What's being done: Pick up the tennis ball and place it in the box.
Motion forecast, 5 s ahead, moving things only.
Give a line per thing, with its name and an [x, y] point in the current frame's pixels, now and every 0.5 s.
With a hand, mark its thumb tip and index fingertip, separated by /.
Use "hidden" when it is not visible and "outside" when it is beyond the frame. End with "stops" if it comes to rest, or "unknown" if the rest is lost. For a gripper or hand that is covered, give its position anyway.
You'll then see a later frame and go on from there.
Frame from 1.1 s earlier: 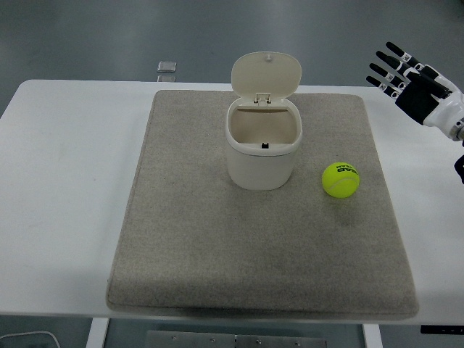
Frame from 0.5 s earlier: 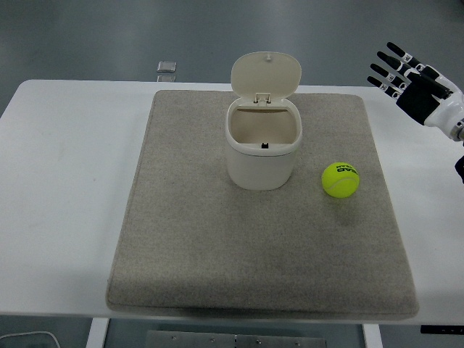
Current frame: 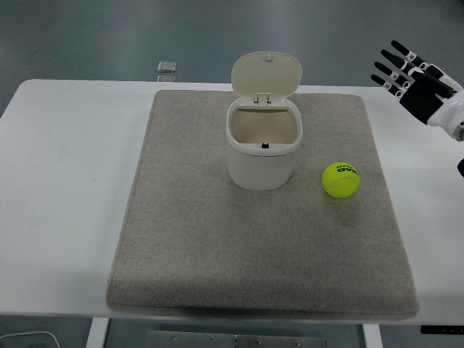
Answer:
yellow tennis ball: [341, 180] [341, 180] [341, 180] [341, 180] [341, 180] [341, 180] [341, 180] [341, 180] [343, 177] [342, 154] [335, 113]
black and white robot hand: [391, 57]/[392, 42] [380, 76]/[384, 53] [375, 106]/[373, 68] [368, 150]/[351, 101] [361, 187]/[336, 141] [355, 194]/[331, 148] [344, 200]/[321, 157] [339, 202]/[317, 167] [339, 196]/[320, 168] [337, 173]/[318, 146] [331, 136]/[308, 106]

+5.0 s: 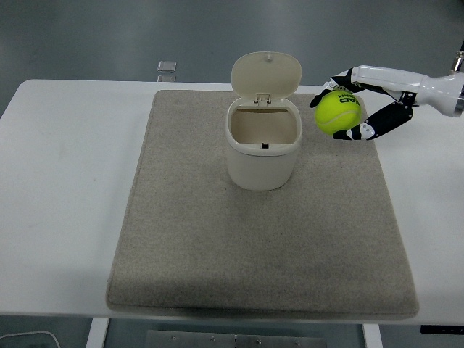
yellow tennis ball: [338, 113] [291, 116] [278, 120] [279, 118] [277, 125] [270, 141] stops
black and white robot hand: [334, 136]/[310, 106] [287, 139]/[264, 107] [273, 141]/[252, 109] [273, 138]/[253, 103] [276, 138]/[253, 93] [300, 135]/[276, 85] [350, 121]/[331, 71] [359, 101]/[356, 68] [375, 79]/[379, 62] [370, 85]/[374, 68] [368, 88]/[372, 70]

